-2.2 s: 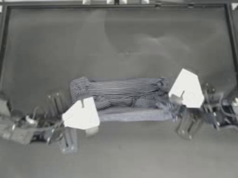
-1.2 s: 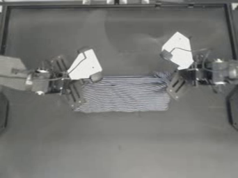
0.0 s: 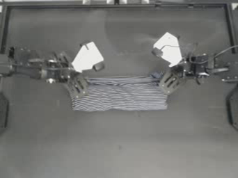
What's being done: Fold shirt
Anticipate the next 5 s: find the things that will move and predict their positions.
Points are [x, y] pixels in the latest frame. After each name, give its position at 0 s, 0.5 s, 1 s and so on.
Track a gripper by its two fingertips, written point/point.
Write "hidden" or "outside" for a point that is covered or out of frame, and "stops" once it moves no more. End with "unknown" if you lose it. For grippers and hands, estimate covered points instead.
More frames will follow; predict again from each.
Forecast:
navy and white striped shirt: [119, 93] [119, 92] [119, 91] [119, 91] [119, 91] [119, 91] [119, 91] [118, 90] [117, 89] [116, 89] [116, 88]
left gripper: [88, 78]/[89, 80] [85, 71]/[87, 76] [86, 66]/[89, 73] [88, 62]/[94, 73] [90, 58]/[98, 73] [91, 57]/[99, 73] [91, 57]/[99, 73] [95, 61]/[102, 77] [100, 66]/[106, 82] [105, 71]/[110, 87] [113, 78]/[117, 92]
right gripper: [155, 78]/[154, 80] [155, 71]/[153, 77] [157, 73]/[155, 79] [161, 80]/[161, 86] [163, 87]/[164, 92] [158, 90]/[160, 95] [154, 92]/[155, 95] [151, 92]/[151, 94] [147, 92]/[147, 94] [143, 91]/[144, 93] [142, 90]/[143, 92]

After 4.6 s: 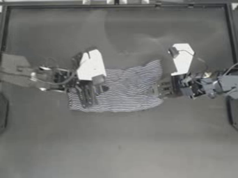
navy and white striped shirt: [116, 88] [116, 87] [117, 86] [119, 86] [120, 86] [121, 86] [123, 87] [126, 89] [133, 88] stops
left gripper: [106, 72]/[111, 88] [116, 80]/[119, 94] [124, 84]/[126, 97] [128, 84]/[131, 96] [125, 76]/[129, 91] [110, 72]/[113, 88] [101, 78]/[105, 94] [101, 88]/[104, 102] [115, 87]/[118, 102] [121, 86]/[124, 101] [113, 80]/[116, 96]
right gripper: [142, 91]/[142, 93] [142, 89]/[143, 91] [142, 87]/[143, 89] [142, 87]/[142, 88] [143, 85]/[143, 87] [143, 85]/[144, 87] [145, 86]/[145, 88] [148, 86]/[148, 88] [147, 82]/[147, 84] [142, 80]/[143, 82] [137, 79]/[138, 81]

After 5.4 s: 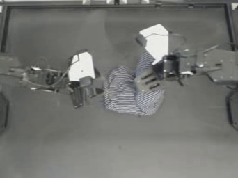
navy and white striped shirt: [134, 88] [132, 89] [129, 90] [125, 89] [122, 88] stops
left gripper: [104, 75]/[108, 91] [91, 76]/[95, 90] [82, 78]/[85, 90] [76, 80]/[80, 91] [76, 80]/[80, 91] [77, 77]/[80, 88] [90, 61]/[95, 73] [116, 58]/[121, 69] [125, 64]/[130, 77] [121, 72]/[126, 84] [114, 75]/[117, 87]
right gripper: [133, 78]/[133, 80] [123, 78]/[124, 80] [115, 79]/[115, 81] [109, 80]/[110, 82] [106, 78]/[108, 85] [107, 76]/[106, 86] [128, 77]/[124, 87] [143, 83]/[143, 92] [147, 87]/[150, 96] [147, 88]/[150, 97] [140, 88]/[141, 98]

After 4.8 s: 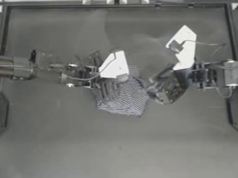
navy and white striped shirt: [121, 89] [120, 89] [119, 90] [118, 90] [119, 91] [120, 93] [121, 100] [123, 106] stops
left gripper: [116, 75]/[120, 86] [111, 76]/[114, 88] [110, 76]/[113, 89] [110, 76]/[113, 89] [112, 77]/[115, 90] [113, 81]/[117, 93] [114, 88]/[118, 101] [115, 95]/[118, 109] [116, 93]/[119, 108] [117, 91]/[120, 107] [114, 93]/[116, 107]
right gripper: [143, 89]/[147, 97] [137, 86]/[135, 99] [134, 87]/[129, 101] [132, 89]/[127, 103] [132, 90]/[127, 103] [134, 93]/[129, 106] [137, 101]/[132, 114] [140, 107]/[135, 121] [141, 101]/[137, 118] [142, 95]/[139, 115] [140, 100]/[138, 118]

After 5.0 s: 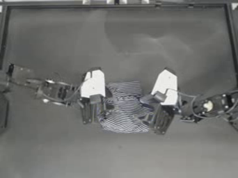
left gripper: [114, 93]/[116, 107] [114, 92]/[116, 103] [115, 89]/[118, 100] [115, 97]/[116, 109] [113, 107]/[113, 124] [112, 110]/[111, 129] [111, 110]/[111, 129] [109, 107]/[109, 126] [105, 98]/[106, 118] [100, 90]/[102, 110] [91, 84]/[93, 103]
right gripper: [140, 100]/[138, 118] [140, 102]/[135, 118] [139, 99]/[135, 115] [138, 91]/[133, 107] [136, 88]/[131, 104] [134, 90]/[129, 104] [133, 91]/[128, 104] [134, 91]/[129, 104] [137, 91]/[134, 106] [140, 90]/[138, 107] [146, 91]/[144, 108]

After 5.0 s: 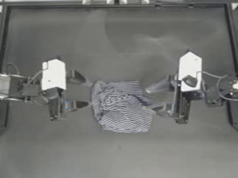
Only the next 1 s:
left gripper: [92, 84]/[93, 104] [82, 83]/[84, 101] [72, 80]/[74, 98]
right gripper: [146, 91]/[143, 108] [152, 92]/[150, 111] [154, 88]/[154, 107]

